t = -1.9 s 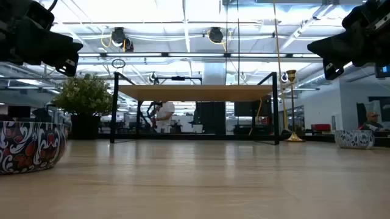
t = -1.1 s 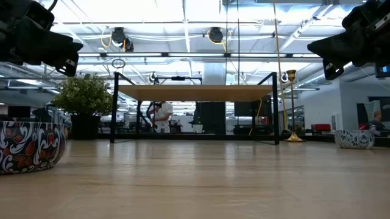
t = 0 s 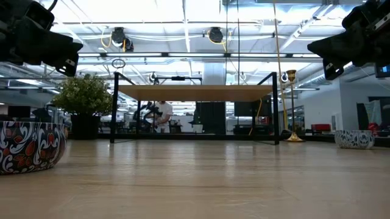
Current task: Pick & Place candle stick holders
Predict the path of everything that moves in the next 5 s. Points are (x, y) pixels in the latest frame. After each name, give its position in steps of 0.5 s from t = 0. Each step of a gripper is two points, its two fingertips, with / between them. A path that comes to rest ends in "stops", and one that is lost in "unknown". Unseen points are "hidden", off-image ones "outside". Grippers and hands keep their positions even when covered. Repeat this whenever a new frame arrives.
robot's left gripper: (80, 46)/(73, 41) (80, 46)/(73, 41) (80, 20)/(73, 14) outside outside outside outside outside outside outside outside
robot's right gripper: (309, 57)/(308, 58) (301, 45)/(301, 45) (305, 40)/(305, 41) (307, 29)/(308, 29) (300, 13)/(306, 15) (301, 14)/(321, 15) (288, 28)/(309, 25) (284, 16)/(303, 16) (267, 37)/(282, 39) (271, 53)/(285, 59) (271, 64)/(286, 69)

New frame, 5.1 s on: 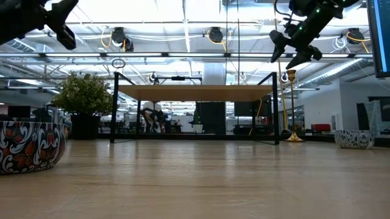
robot's left gripper: outside outside outside outside (88, 4)/outside (88, 4)/outside (88, 4)/outside (90, 9)/(86, 1) (92, 13)/(89, 5) (93, 15)/(90, 8) (93, 15)/(90, 8)
robot's right gripper: (271, 62)/(286, 68) (280, 67)/(294, 67) (279, 71)/(293, 71) (280, 66)/(293, 67) (279, 65)/(293, 65) (281, 55)/(294, 56) (280, 53)/(294, 54) (285, 67)/(302, 68) (284, 74)/(299, 74) (280, 70)/(297, 71) (276, 73)/(293, 76)

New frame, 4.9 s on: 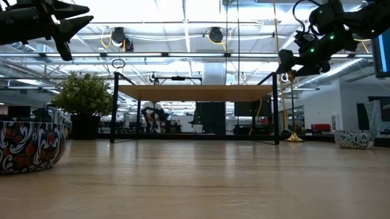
gold candlestick holder: (293, 106) (293, 106) (291, 103) (286, 93) (281, 84) (275, 58) (257, 31) (223, 18) (204, 16) (189, 16) (186, 19)
robot's left gripper: (93, 15)/(90, 8) (93, 15)/(90, 8) (93, 15)/(90, 8) (93, 15)/(90, 8) (93, 15)/(90, 8) (93, 15)/(90, 7) (89, 8)/(86, 1) (89, 8)/(86, 1) (92, 20)/(90, 13) (91, 1)/outside outside
robot's right gripper: (276, 73)/(293, 75) (277, 72)/(295, 75) (281, 72)/(292, 74) (284, 73)/(289, 74) (283, 61)/(287, 63) (284, 28)/(288, 30) outside outside outside outside outside

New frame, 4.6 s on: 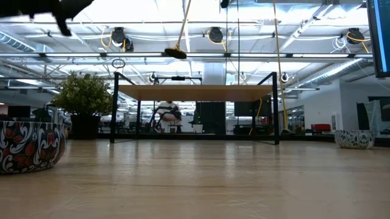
gold candlestick holder: (186, 16) (186, 20) (185, 23) (185, 25) (183, 22) (182, 23) (171, 34) (160, 45) (161, 53) (160, 56) (159, 57)
robot's left gripper: outside outside outside outside outside outside (185, 8)/(186, 7) (169, 24)/(170, 24) (170, 32)/(172, 32) (170, 36)/(171, 35) (168, 38)/(169, 38)
robot's right gripper: outside outside outside outside outside outside outside (192, 2)/(198, 8) (219, 6)/(223, 9) (241, 5)/(244, 8) (244, 6)/(246, 8)

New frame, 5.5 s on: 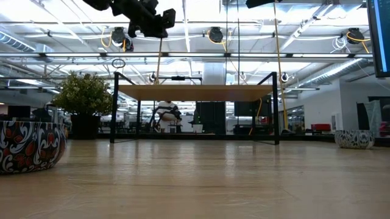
gold candlestick holder: (160, 57) (156, 57) (153, 58) stops
robot's left gripper: (165, 36)/(167, 36) (163, 40)/(165, 40) (163, 43)/(165, 43) (161, 43)/(164, 42) (156, 42)/(164, 41) (148, 23)/(158, 21) (142, 8)/(149, 2) outside outside outside outside

